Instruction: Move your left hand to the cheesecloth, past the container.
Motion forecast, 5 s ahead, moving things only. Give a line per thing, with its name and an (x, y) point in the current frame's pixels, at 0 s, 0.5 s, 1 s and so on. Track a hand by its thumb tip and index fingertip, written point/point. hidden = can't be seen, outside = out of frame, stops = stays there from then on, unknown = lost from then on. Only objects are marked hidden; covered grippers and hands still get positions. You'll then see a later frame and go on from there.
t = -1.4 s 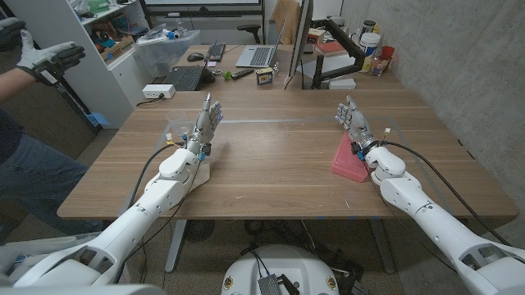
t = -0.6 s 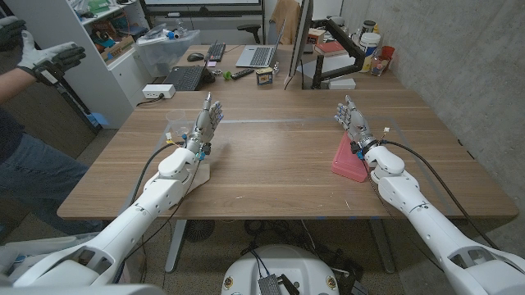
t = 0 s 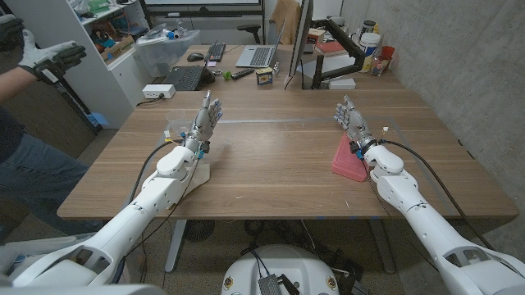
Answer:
left robot hand: (209, 91)/(217, 99) (208, 90)/(216, 99) (207, 90)/(214, 98) (205, 89)/(212, 97) (204, 90)/(210, 97) (203, 90)/(208, 96) (202, 91)/(206, 96) (202, 91)/(205, 97) stops
gloved human hand on the right: (25, 29)/(76, 43) (21, 28)/(73, 40) (17, 26)/(70, 38) (14, 25)/(68, 37) stops

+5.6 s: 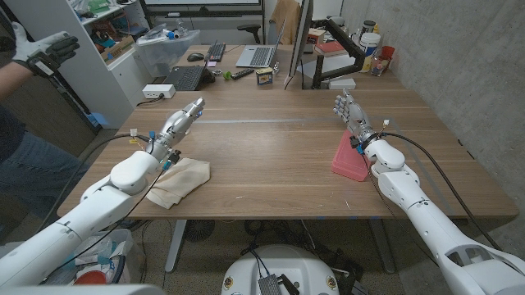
left robot hand: (202, 98)/(203, 102) (198, 100)/(198, 101) (195, 102)/(194, 101) (193, 106)/(191, 102) (193, 109)/(189, 104) (195, 115)/(190, 108) (196, 122)/(190, 113) (197, 129)/(190, 117) (195, 135)/(187, 121) (194, 140)/(185, 124) (194, 146)/(185, 126)

